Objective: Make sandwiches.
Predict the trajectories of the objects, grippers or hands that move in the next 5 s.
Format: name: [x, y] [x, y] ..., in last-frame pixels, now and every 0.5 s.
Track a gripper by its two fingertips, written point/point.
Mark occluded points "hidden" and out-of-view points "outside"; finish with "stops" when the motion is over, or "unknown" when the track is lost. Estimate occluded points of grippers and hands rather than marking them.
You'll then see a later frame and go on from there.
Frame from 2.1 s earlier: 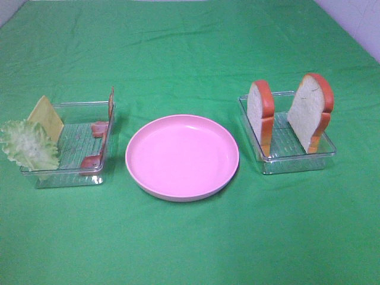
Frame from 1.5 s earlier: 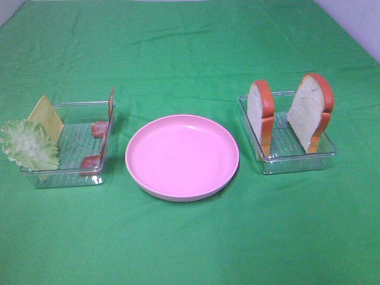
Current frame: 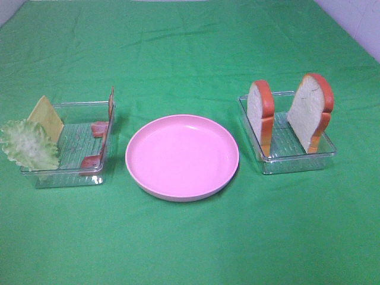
white bread slice: [261, 118] [261, 118] [261, 118] [261, 118] [261, 118] [261, 118] [261, 118] [254, 103] [246, 83] [233, 68] [159, 121]
right gripper: outside outside outside [352, 87]/[377, 102] [316, 56]/[361, 70] [281, 57]/[323, 68] [249, 78]/[290, 83] [239, 75]/[274, 76] [237, 63]/[265, 61] [230, 55]/[252, 51] [161, 105]/[184, 107]

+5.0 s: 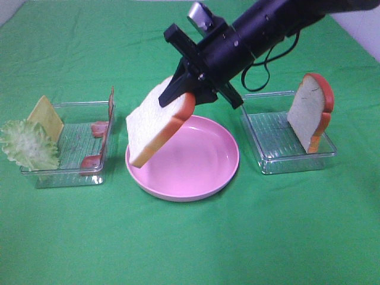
white bread slice: [159, 121] [156, 139] [163, 151] [180, 157] [184, 162] stops
right gripper: [161, 105]/[184, 107] [160, 125]/[181, 132] [166, 136]/[191, 146] [197, 130]/[234, 136] [259, 130]/[295, 128] [326, 194]/[344, 205] [378, 246]/[379, 266] outside outside outside outside

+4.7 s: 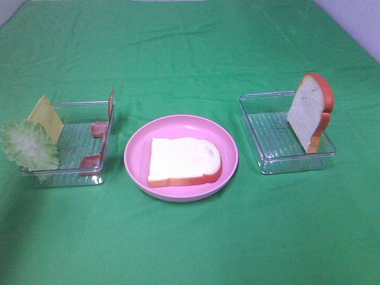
green lettuce leaf: [30, 147] [30, 147] [30, 147] [30, 147] [31, 147] [31, 147] [31, 147] [32, 147] [32, 148] [34, 143] [51, 113]
left gripper: outside [2, 132]/[0, 131] [17, 137]/[1, 134] [38, 144]/[3, 139] [31, 144]/[18, 141] [29, 145]/[20, 142] [27, 146]/[22, 144] [28, 144]/[24, 142] [25, 151]/[21, 148] [26, 144]/[22, 142] [48, 114]/[45, 111]

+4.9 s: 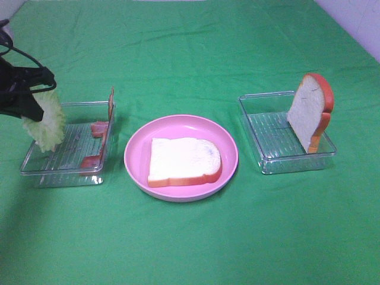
green lettuce leaf: [43, 119] [98, 71] [165, 64] [183, 96] [191, 125] [198, 131] [202, 129] [196, 140] [191, 146] [186, 150] [183, 151]
left gripper: [40, 121]/[37, 118] [98, 75]/[95, 70] [167, 70]/[165, 64] [184, 102]/[182, 97] [190, 131]/[189, 127] [200, 137]/[198, 132] [205, 134]/[204, 128] [195, 145]/[194, 140] [194, 141]/[178, 142] [192, 121]/[162, 127] [159, 85]/[126, 89]

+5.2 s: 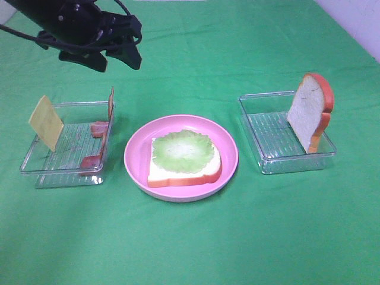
bacon strip: [105, 115] [105, 115] [105, 115] [105, 115] [105, 115] [105, 115] [104, 115] [116, 86] [174, 66] [184, 98] [194, 129]
left gripper: [138, 69]/[104, 72] [113, 69]/[77, 66] [117, 94]/[83, 90] [121, 107]/[91, 104] [118, 108]/[96, 106] [113, 104]/[105, 103] [110, 102]/[107, 102] [117, 71]/[114, 71] [176, 53]/[172, 54] [179, 85]/[175, 86] [182, 116]/[178, 117]

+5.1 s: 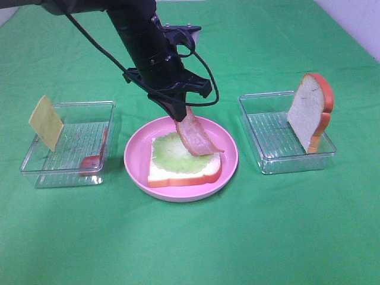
bacon strip: [195, 134] [190, 133] [183, 140] [173, 149] stops
left gripper: [182, 121]/[179, 121] [172, 120]/[169, 120] [168, 126]/[164, 126] [187, 124]/[157, 120] [175, 80]/[142, 74] [150, 58]/[108, 50] [125, 85]/[77, 76] [110, 133]/[63, 123] [110, 142]/[68, 132] [109, 150]/[73, 141] [107, 152]/[80, 145]

